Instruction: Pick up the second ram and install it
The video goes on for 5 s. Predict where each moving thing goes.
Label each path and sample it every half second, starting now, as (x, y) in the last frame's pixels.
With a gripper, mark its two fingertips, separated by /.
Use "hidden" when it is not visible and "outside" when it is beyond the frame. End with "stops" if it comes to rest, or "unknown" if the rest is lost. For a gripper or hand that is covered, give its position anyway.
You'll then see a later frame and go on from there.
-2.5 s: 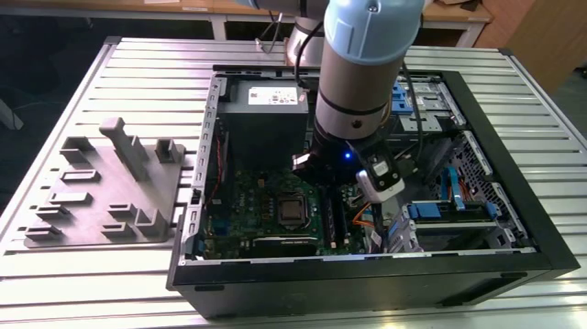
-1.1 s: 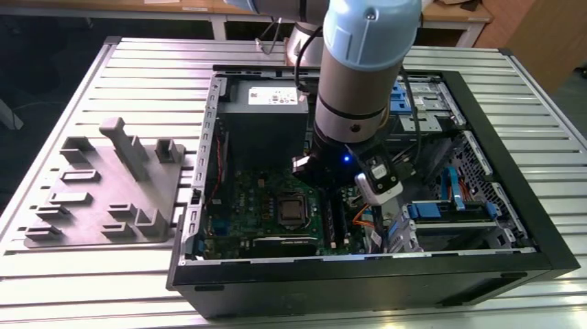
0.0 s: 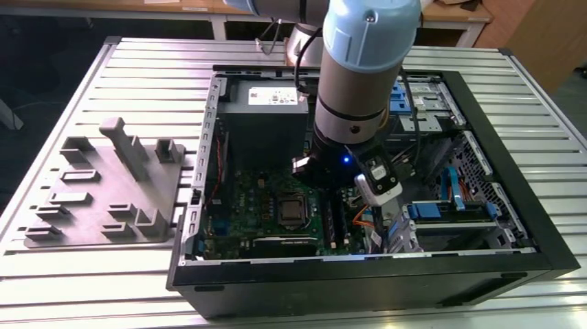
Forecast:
gripper: (328, 196)/(328, 196) (330, 196)/(326, 196) (331, 193)/(327, 193) (332, 188)/(329, 188) (332, 188)/(329, 188) (330, 188)/(330, 188) (330, 187)/(330, 187) (331, 187)/(331, 187) (331, 187)/(331, 187) (330, 183)/(330, 183) (329, 178)/(329, 178)

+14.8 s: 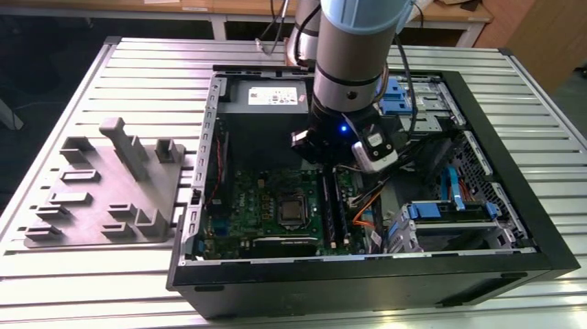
gripper: (327, 172)/(327, 172) (327, 170)/(327, 170) (328, 177)/(328, 177) (330, 186)/(330, 186) (331, 196)/(331, 196) (333, 206)/(333, 206) (334, 216)/(334, 216) (334, 218)/(334, 218) stops

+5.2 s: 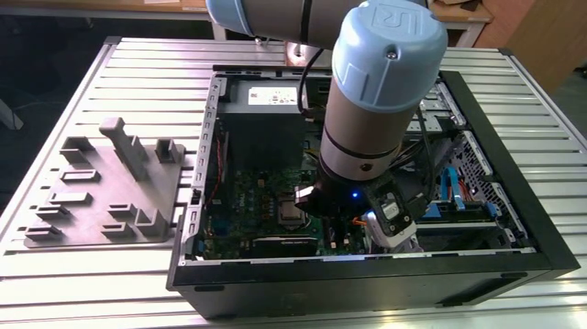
gripper: (333, 222)/(333, 222) (333, 222)/(333, 222) (332, 223)/(332, 223) (332, 223)/(332, 223) (332, 223)/(332, 223) (333, 220)/(333, 220) (335, 217)/(335, 217) (335, 217)/(335, 217) (334, 208)/(334, 208) (332, 197)/(332, 197) (332, 191)/(332, 191)

